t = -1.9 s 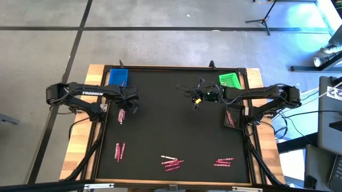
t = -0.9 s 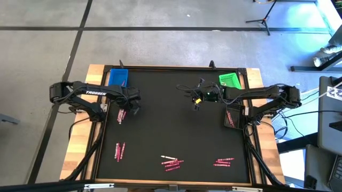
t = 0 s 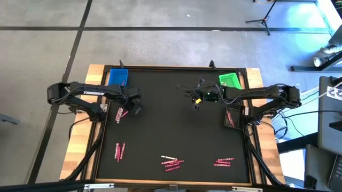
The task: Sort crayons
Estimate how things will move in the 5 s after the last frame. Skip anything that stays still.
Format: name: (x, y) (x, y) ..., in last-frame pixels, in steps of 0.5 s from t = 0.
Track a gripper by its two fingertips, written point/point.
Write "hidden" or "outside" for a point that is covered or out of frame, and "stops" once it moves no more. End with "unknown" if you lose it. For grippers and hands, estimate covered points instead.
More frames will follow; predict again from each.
left gripper: (124, 109)/(129, 110) (125, 107)/(130, 109) (125, 108)/(131, 112) (122, 111)/(129, 114) (122, 112)/(129, 115) (123, 112)/(129, 115) (127, 106)/(129, 108) (122, 91)/(124, 92) (116, 82)/(119, 83) stops

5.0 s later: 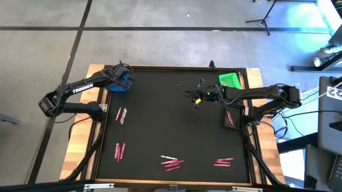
light pink crayon: (118, 114) (118, 114) (118, 114) (118, 114) (119, 112) (119, 110) (120, 108) (139, 104) (158, 101) (166, 100) (168, 100)
left gripper: (114, 82)/(120, 84) (117, 89)/(124, 90) (117, 105)/(124, 106) (115, 110)/(122, 111) (116, 110)/(122, 111) (118, 108)/(122, 109) (119, 106)/(122, 107) (140, 103)/(141, 105) (160, 100)/(161, 102) (168, 99)/(168, 101) (169, 99)/(169, 102)
right gripper: (184, 92)/(184, 96) (184, 92)/(184, 96) (184, 92)/(184, 96) (184, 92)/(184, 96) (184, 92)/(184, 96) (183, 92)/(183, 97) (183, 93)/(183, 98) (178, 94)/(178, 100) (174, 95)/(174, 102) (170, 97)/(170, 105) (170, 99)/(170, 103)

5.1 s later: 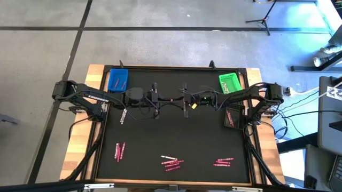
light pink crayon: (168, 100) (188, 103) (207, 105) (224, 109) (228, 113) hidden hidden hidden hidden (236, 115) (236, 115)
left gripper: (169, 99)/(169, 102) (168, 101)/(168, 104) (167, 103)/(167, 106) (166, 105)/(166, 107) (166, 105)/(166, 107) (166, 105)/(166, 107) (166, 105)/(166, 107) (166, 105)/(166, 107) (167, 105)/(166, 107) (163, 100)/(162, 102) (133, 110)/(132, 113)
right gripper: (170, 100)/(170, 103) (189, 102)/(189, 105) (209, 105)/(208, 107) (226, 109)/(224, 111) (231, 114)/(229, 115) (235, 114)/(233, 116) (235, 114)/(233, 116) (234, 112)/(230, 115) (232, 111)/(228, 115) (198, 98)/(198, 103) (186, 95)/(186, 100)

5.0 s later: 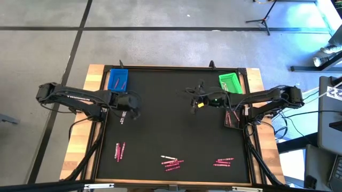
white crayon: (123, 115) (123, 115) (123, 115) (123, 116) (132, 122) (136, 124) hidden hidden hidden hidden hidden
white crayon: (124, 117) (124, 117) (124, 117) (125, 117) (140, 121) (153, 123) (162, 125) (169, 125) stops
left gripper: (133, 110)/(132, 113) (123, 110)/(128, 113) (121, 114)/(127, 116) (121, 115)/(127, 117) (125, 116)/(130, 119) (132, 119)/(137, 124) (136, 123)/(141, 126) (136, 124)/(139, 126) (137, 123)/(140, 125) (145, 120)/(146, 122) (156, 115)/(157, 117)
right gripper: (186, 95)/(186, 100) (182, 97)/(182, 102) (182, 97)/(182, 102) (182, 97)/(182, 102) (182, 97)/(182, 102) (182, 97)/(182, 102) (182, 97)/(182, 102) (182, 97)/(182, 102) (182, 96)/(182, 102) (179, 98)/(179, 105) (175, 100)/(177, 109)

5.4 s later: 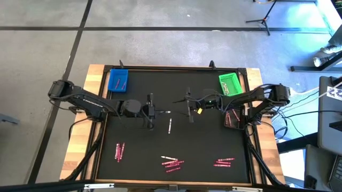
white crayon: (164, 112) (167, 109) (176, 104) (185, 97) (191, 93) hidden hidden hidden (223, 88) stops
right gripper: (173, 102)/(174, 112) (171, 104)/(173, 111) (176, 100)/(178, 105) (184, 95)/(184, 98) (196, 89)/(197, 91) (216, 82)/(218, 84) (224, 84)/(226, 85) (222, 85)/(226, 87) (217, 85)/(222, 87) (201, 82)/(202, 89) (185, 103)/(186, 109)

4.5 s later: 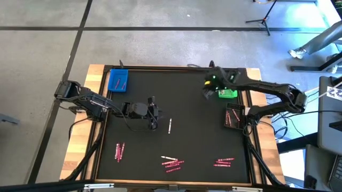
white crayon: (170, 126) (170, 126) (170, 126) (170, 126) (170, 126) (169, 127) (171, 123) (173, 120) (181, 113) (201, 97) (219, 85)
left gripper: (164, 111)/(166, 116) (165, 114)/(165, 119) (163, 117)/(162, 119) (158, 119)/(157, 122) (153, 121)/(153, 127) (153, 121)/(153, 127) (153, 120)/(154, 126) (153, 120)/(154, 126) (154, 118)/(154, 125) (156, 114)/(156, 120) (157, 114)/(156, 119)
right gripper: (201, 82)/(202, 89) (185, 103)/(186, 109) (173, 107)/(174, 113) (168, 117)/(173, 121) (168, 121)/(174, 122) (170, 121)/(173, 123) (173, 119)/(175, 121) (175, 117)/(177, 119) (184, 111)/(184, 114) (203, 96)/(203, 98) (220, 84)/(221, 86)

